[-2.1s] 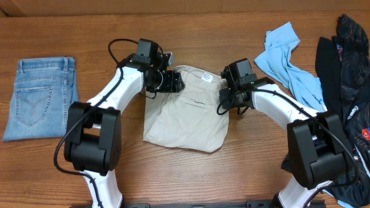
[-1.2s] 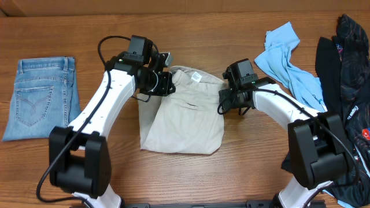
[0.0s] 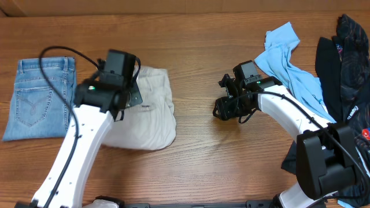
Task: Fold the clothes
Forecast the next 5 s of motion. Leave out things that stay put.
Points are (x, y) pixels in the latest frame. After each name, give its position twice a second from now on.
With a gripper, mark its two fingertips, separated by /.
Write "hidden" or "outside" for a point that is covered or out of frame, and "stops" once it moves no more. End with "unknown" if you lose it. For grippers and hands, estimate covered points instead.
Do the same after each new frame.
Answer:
folded beige shorts: (139, 110) (136, 113) (132, 114) (128, 114) (128, 114) (127, 109) (125, 104) (106, 98) (61, 85) (42, 85) (40, 91)
robot's left gripper: (124, 98)/(125, 98) (107, 103)/(108, 103) (83, 120)/(99, 110) (84, 131)/(104, 119) (90, 135)/(107, 122) (94, 126)/(109, 115) (104, 111)/(106, 110) (80, 87)/(82, 86) (22, 73)/(25, 72) (12, 79)/(16, 78) outside/(17, 70)
robot's right gripper: (214, 115)/(226, 112) (215, 115)/(226, 113) (216, 118)/(228, 115) (216, 118)/(229, 115) (217, 118)/(230, 116) stops

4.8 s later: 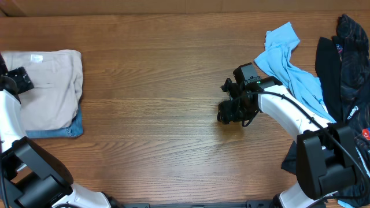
robot's left gripper: outside/(23, 78) outside/(24, 47) (84, 64)/(112, 60) (93, 88)/(119, 81) (98, 111)/(130, 111) (95, 121)/(130, 124) stops
robot's right gripper: (219, 120)/(231, 117) (215, 115)/(231, 112) (217, 78)/(241, 77) (235, 80)/(262, 82) (255, 98)/(285, 99) (265, 122)/(295, 124) (265, 123)/(295, 126) (272, 126)/(305, 127) (264, 120)/(294, 116) (255, 121)/(285, 114) (254, 121)/(284, 114)

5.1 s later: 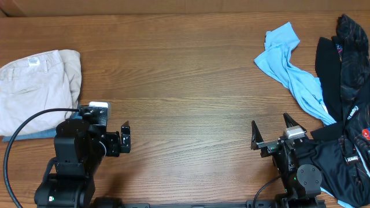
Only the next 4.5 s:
robot's left gripper: (94, 122)/(128, 124) (94, 122)/(128, 124) (92, 133)/(127, 134) (102, 128)/(133, 130) (103, 121)/(134, 123) stops

